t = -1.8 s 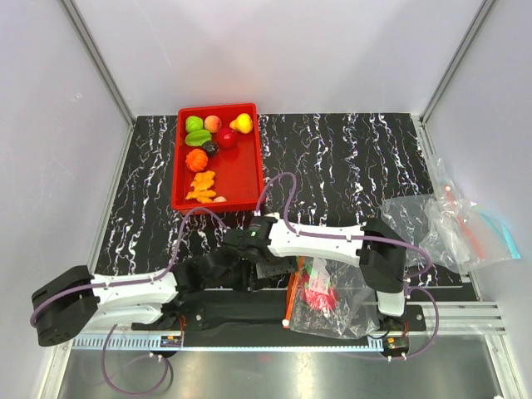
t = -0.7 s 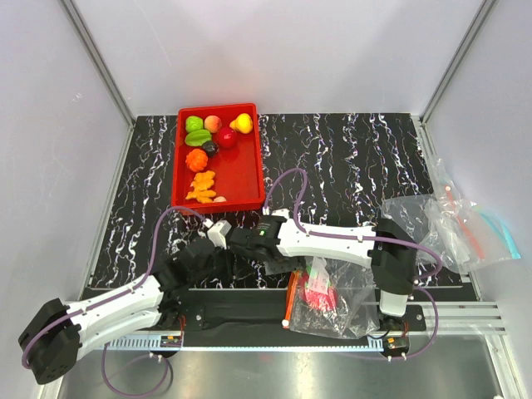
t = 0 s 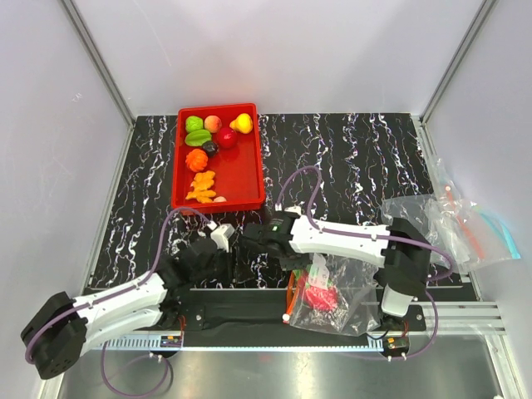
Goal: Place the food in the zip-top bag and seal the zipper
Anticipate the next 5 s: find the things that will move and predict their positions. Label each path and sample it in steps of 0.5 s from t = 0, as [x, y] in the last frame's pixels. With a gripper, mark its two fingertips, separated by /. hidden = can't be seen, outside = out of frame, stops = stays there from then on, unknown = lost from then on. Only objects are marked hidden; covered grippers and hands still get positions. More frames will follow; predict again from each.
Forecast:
clear zip-top bag with orange zipper: [332, 294] [337, 290] [338, 290] [339, 290] stops
left gripper: [256, 254]/[256, 278] [274, 263]/[274, 283] [291, 270]/[291, 288] [299, 270]/[299, 288] [292, 268]/[293, 286] [279, 266]/[278, 284] [280, 270]/[276, 287] [292, 275]/[288, 288] [298, 279]/[296, 286] [297, 282]/[295, 287] [301, 283]/[298, 290]
right gripper: [288, 268]/[295, 268] [320, 257]/[324, 259] [322, 258]/[326, 260] [322, 259]/[327, 260] [325, 260]/[329, 261] stops

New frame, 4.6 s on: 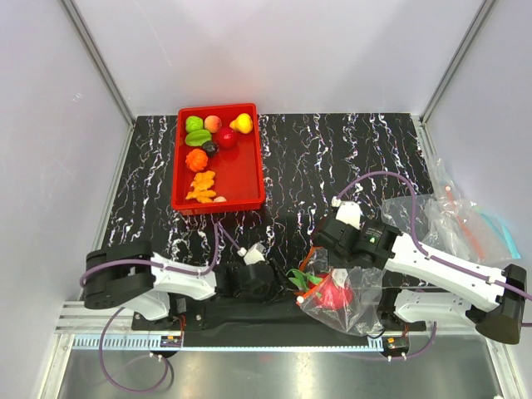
clear zip-top bag with orange zipper: [342, 291] [342, 291] [327, 274] [303, 236] [299, 225] [304, 226] [303, 227] stops
red dragon fruit with green leaves: [327, 290] [327, 290] [325, 281] [296, 243] [292, 239] [298, 245] stops
left gripper: [299, 283]/[297, 289] [301, 283]/[299, 290] [299, 254]/[297, 260] [281, 226]/[280, 233] [271, 197]/[271, 218] [233, 152]/[239, 186] [229, 141]/[229, 169] [223, 147]/[212, 162] [213, 159]/[192, 161] [216, 160]/[200, 165] [252, 172]/[245, 186]
right gripper: [329, 260]/[333, 262] [329, 260]/[333, 262] [328, 248]/[330, 251] [330, 231]/[331, 236] [331, 216]/[332, 220] [330, 205]/[331, 210] [327, 209]/[328, 214] [328, 214]/[329, 218] stops

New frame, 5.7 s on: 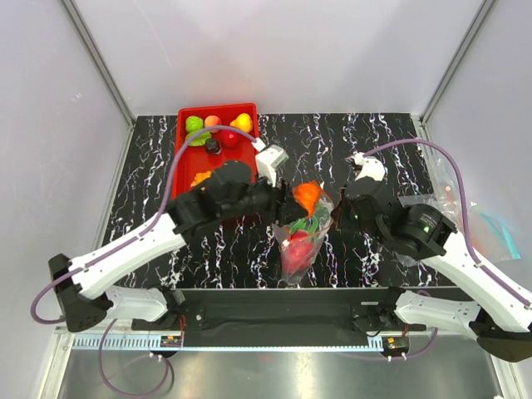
small orange pumpkin: [306, 198] [311, 217] [312, 221] stops
dark purple round fruit: [213, 146] hidden hidden [212, 147] [211, 147] hidden [263, 161] [288, 196] [299, 214] [296, 221] [294, 225]
left gripper: [299, 188]/[306, 214] [274, 160]/[287, 188] [240, 151]/[231, 165] [224, 145]/[205, 151] [218, 147]/[205, 151] [211, 147]/[200, 152] [261, 152]/[264, 169] [290, 188]/[292, 204] [294, 200]/[289, 214] [255, 183]/[238, 192] [224, 173]/[199, 178]

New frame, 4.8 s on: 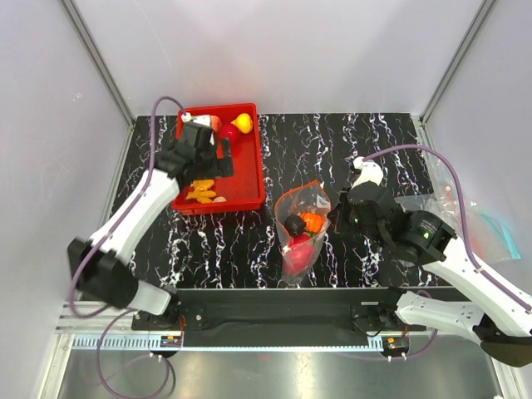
yellow-orange ginger root: [201, 187] [204, 188] [207, 190] [218, 188] [231, 184] [236, 182] [236, 182] [237, 186] [241, 186] [245, 180] [226, 165]
pale garlic bulb: [219, 200] [220, 200] [227, 200] [238, 200] [247, 198] [251, 196] [251, 196] [252, 198] [253, 198] [257, 197] [247, 194]
left gripper: [230, 172]/[205, 177] [218, 174]/[195, 178] [211, 175]/[193, 179] [210, 161]/[202, 166] [223, 159]/[205, 164] [233, 168]/[210, 172] [239, 167]/[218, 169] [245, 174]/[222, 173] [243, 178]/[229, 178] [238, 169]/[232, 173] [219, 156]/[215, 163]

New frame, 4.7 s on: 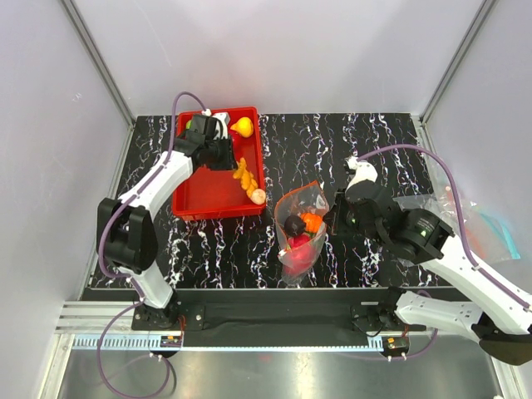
clear zip-top bag with orange zipper: [300, 229] [300, 229] [300, 230] [301, 230] [300, 230] [300, 230] [299, 230] [299, 229] [298, 228] [291, 221] [284, 221]
red dragon fruit with green leaves: [298, 252] [298, 252] [298, 252] [298, 252] [298, 254] [298, 255] [297, 255] [295, 255] [292, 252] [278, 243] [274, 244]
small orange pumpkin: [310, 223] [310, 223] [310, 223] [309, 222] [310, 222] [311, 223] [310, 223] [309, 222] [306, 220] [299, 211] [290, 210]
dark purple round fruit: [294, 226] [294, 226] [294, 226] [294, 225] hidden [292, 227] [292, 226] [292, 225] [292, 224] [288, 217] [281, 217]
yellow-orange ginger root: [245, 178] [225, 162] [241, 168] [276, 194] [298, 213] [302, 226] [299, 249] [301, 248] [302, 245] [294, 235] [288, 235]
pale garlic bulb: [258, 196] [241, 190] [229, 176] hidden [229, 175] [229, 175] [229, 175] hidden hidden hidden hidden
left gripper: [237, 165]/[232, 170] [216, 154]/[213, 162] [227, 161]/[222, 170] [259, 183]/[256, 191] [287, 202]/[284, 210] [299, 208]/[291, 222] [295, 194]/[284, 229] [280, 186]/[276, 212] [285, 204]/[282, 209] [291, 199]/[288, 203] [277, 198]/[274, 202]
right gripper: [323, 217]/[324, 221] [323, 217]/[324, 221] [322, 217]/[323, 221] [318, 216]/[319, 220] [318, 215]/[319, 219] [320, 215]/[321, 220] [322, 216]/[323, 220] [322, 216]/[323, 220] [318, 215]/[319, 219] [308, 210]/[309, 214] [300, 207]/[302, 211]

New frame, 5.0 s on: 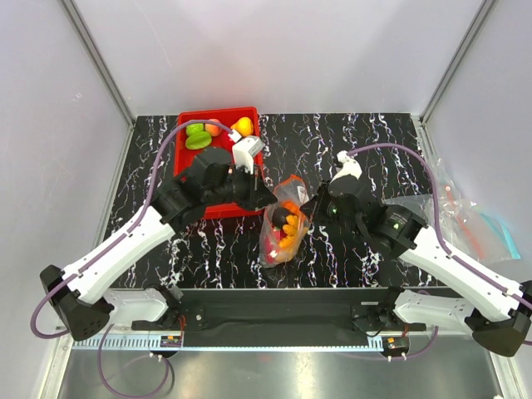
small orange pumpkin: [290, 210] [302, 224] [291, 214] [293, 214] [293, 214] [294, 215] [296, 215] [296, 214] [296, 214] [299, 217] [299, 217]
pale garlic bulb: hidden hidden hidden [229, 175] [229, 175] [228, 177] [226, 179] [240, 156] [279, 179] hidden [278, 229]
left gripper: [277, 198]/[274, 202] [278, 199]/[276, 204] [278, 201]/[274, 206] [248, 172]/[231, 179] [237, 162]/[211, 170] [236, 167]/[213, 174] [231, 174]/[217, 177] [245, 152]/[234, 158] [284, 174]/[278, 186] [295, 204]/[286, 213] [301, 199]/[285, 219]
right gripper: [300, 207]/[302, 211] [296, 208]/[298, 212] [300, 214]/[302, 218] [303, 212]/[305, 217] [305, 212]/[306, 216] [308, 213]/[309, 217] [311, 215]/[313, 219] [307, 214]/[308, 218] [306, 213]/[308, 217] [312, 211]/[314, 215] [313, 211]/[314, 215]

